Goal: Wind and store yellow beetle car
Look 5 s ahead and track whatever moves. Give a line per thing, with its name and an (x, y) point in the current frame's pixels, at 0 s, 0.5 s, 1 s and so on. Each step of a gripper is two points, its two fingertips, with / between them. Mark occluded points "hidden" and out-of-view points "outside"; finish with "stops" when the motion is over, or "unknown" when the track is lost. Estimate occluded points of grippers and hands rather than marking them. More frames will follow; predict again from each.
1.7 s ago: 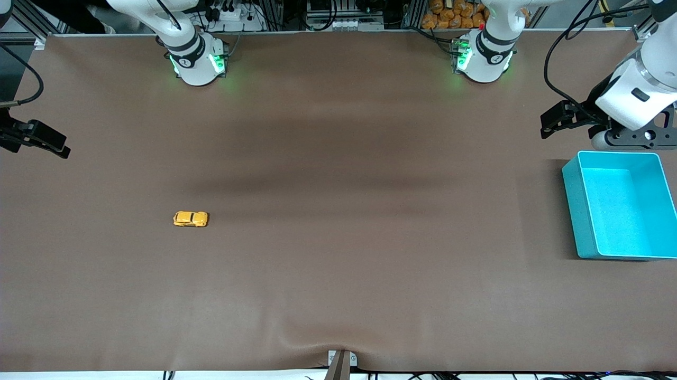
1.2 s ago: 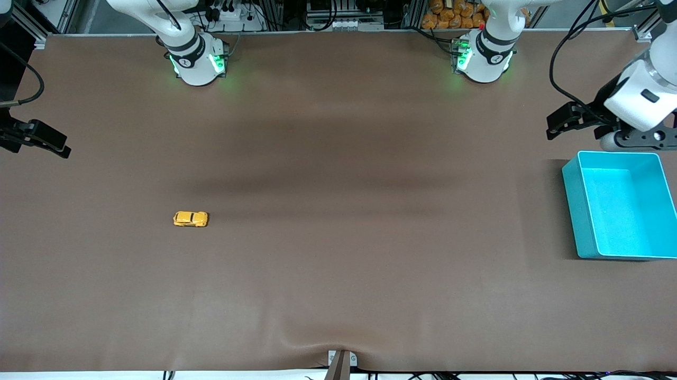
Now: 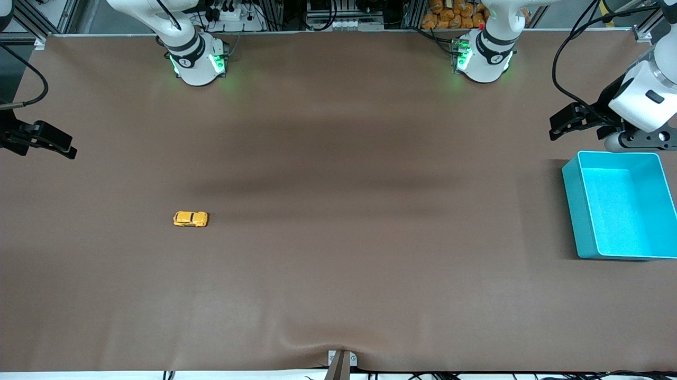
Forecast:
robot's left gripper: (553, 136)/(598, 135) (553, 136)/(597, 135) (554, 136)/(598, 135) (538, 133)/(583, 134) stops

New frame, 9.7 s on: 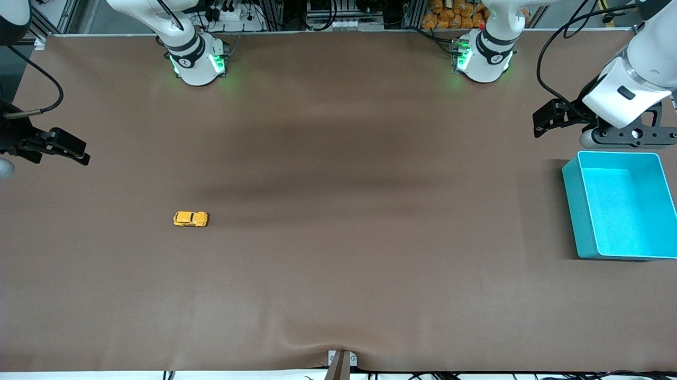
robot's right gripper: (42, 159)/(86, 161) (43, 160)/(88, 162) (55, 164)/(97, 165) (107, 189)/(143, 181) (142, 203)/(169, 185) (158, 206)/(176, 182) (168, 220)/(182, 196) (179, 225)/(188, 204) (181, 228)/(188, 210) stops

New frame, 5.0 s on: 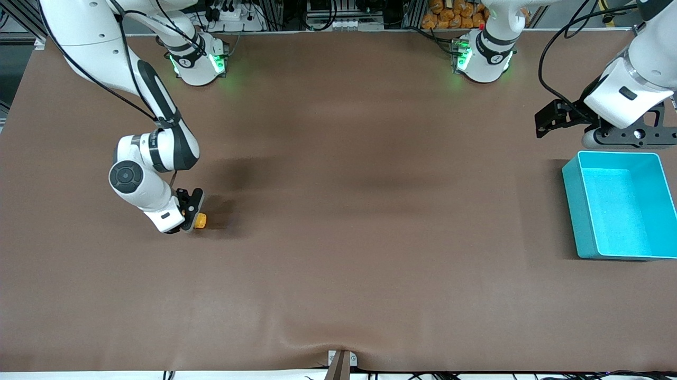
yellow toy beetle car: (189, 220) (186, 220) (176, 220) (167, 220) (161, 220) (157, 219) (153, 219) (187, 223) (257, 231) (348, 238) (396, 241)
robot's right gripper: (183, 225)/(187, 214) (179, 224)/(183, 213) (168, 225)/(172, 213) (159, 225)/(163, 213) (153, 224)/(157, 213) (150, 224)/(154, 213) (144, 226)/(151, 211) (129, 233)/(141, 207) (119, 234)/(132, 207) (115, 233)/(129, 205) (109, 234)/(123, 204)

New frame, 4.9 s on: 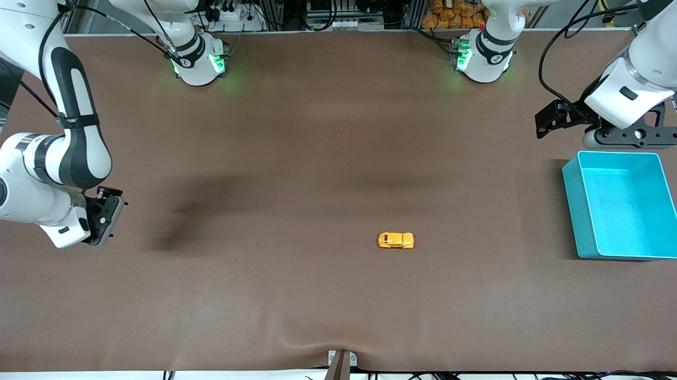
robot's left gripper: (540, 134)/(585, 135) (543, 139)/(588, 139) (535, 169)/(577, 168) (467, 241)/(498, 230) (426, 266)/(445, 244) (417, 272)/(428, 245) (428, 277)/(433, 247) (425, 274)/(427, 244) (416, 262)/(417, 233) (409, 248)/(415, 221) (407, 245)/(413, 219)
robot's right gripper: (109, 233)/(123, 204) (98, 240)/(117, 210) (77, 237)/(103, 208) (44, 243)/(82, 216) (24, 236)/(71, 222) (5, 204)/(51, 203) outside/(30, 178) outside/(14, 153) outside/(22, 137) stops

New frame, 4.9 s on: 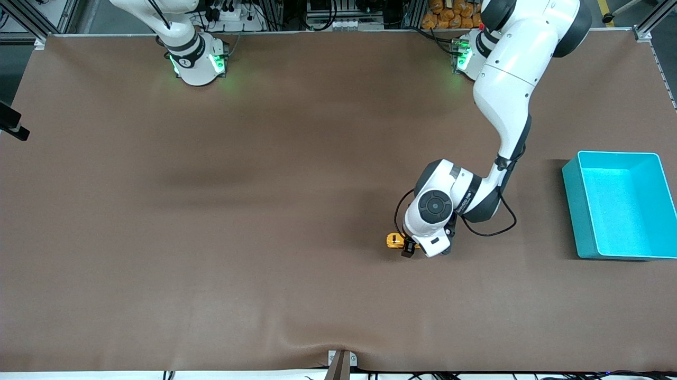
yellow toy beetle car: (404, 241) (404, 241) (404, 240) (424, 248) (452, 251) (501, 240) (537, 230) (574, 220) (612, 211) (630, 207) (635, 207)
robot's left gripper: (407, 245)/(413, 219) (406, 246)/(412, 219) (407, 243)/(408, 230) (415, 255)/(417, 241) (454, 257)/(457, 241) (503, 247)/(508, 231) (536, 236)/(545, 222) (574, 224)/(585, 211) (619, 213)/(634, 204) (625, 211)/(641, 203) (632, 207)/(650, 202)

